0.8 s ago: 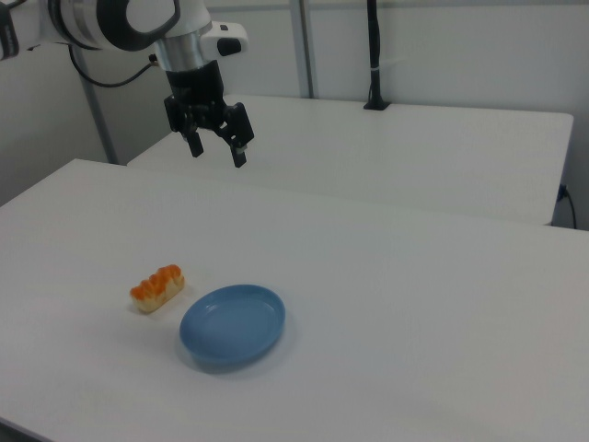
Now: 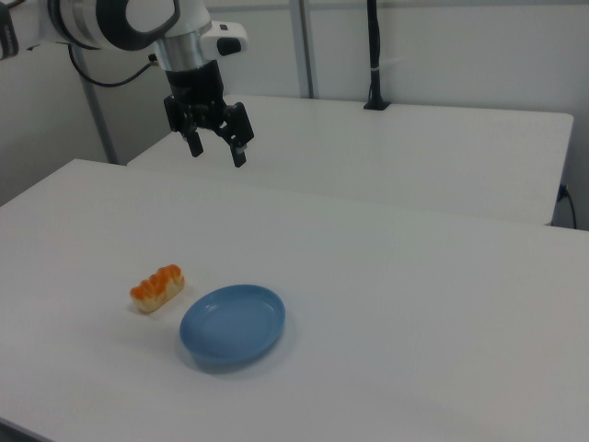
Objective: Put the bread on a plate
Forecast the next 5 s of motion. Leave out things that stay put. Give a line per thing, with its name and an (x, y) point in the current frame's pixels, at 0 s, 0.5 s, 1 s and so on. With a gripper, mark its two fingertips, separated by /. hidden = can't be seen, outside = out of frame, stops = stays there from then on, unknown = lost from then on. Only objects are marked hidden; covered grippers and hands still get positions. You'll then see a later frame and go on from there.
orange-topped bread roll: (157, 288) (157, 288) (157, 288) (157, 288) (157, 288) (157, 288) (157, 288) (155, 288) (169, 277) (188, 262) (207, 263)
gripper: (241, 164)/(202, 156) (236, 163)/(197, 155) (189, 175)/(148, 169) (168, 213)/(129, 202) (174, 252)/(138, 242) (176, 268)/(140, 258) (180, 276)/(145, 266) (179, 289)/(149, 282) (167, 277)/(148, 272) (188, 259)/(167, 253) (236, 266)/(213, 261)

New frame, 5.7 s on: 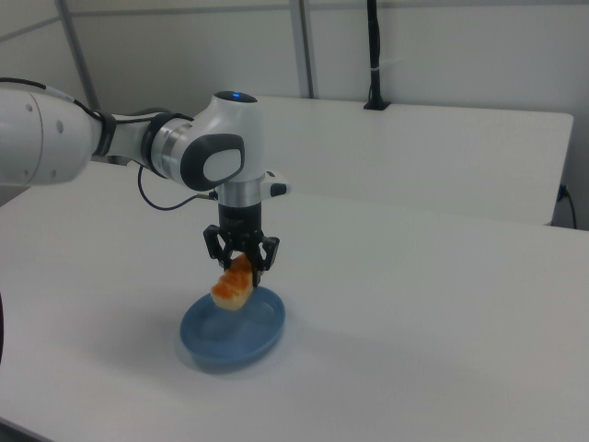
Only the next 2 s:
orange-topped bread roll: (235, 282) (236, 297) (237, 308) stops
gripper: (258, 286)/(232, 280) (263, 289)/(225, 281) (264, 269)/(223, 260) (256, 200)/(212, 192) (213, 185)/(167, 176)

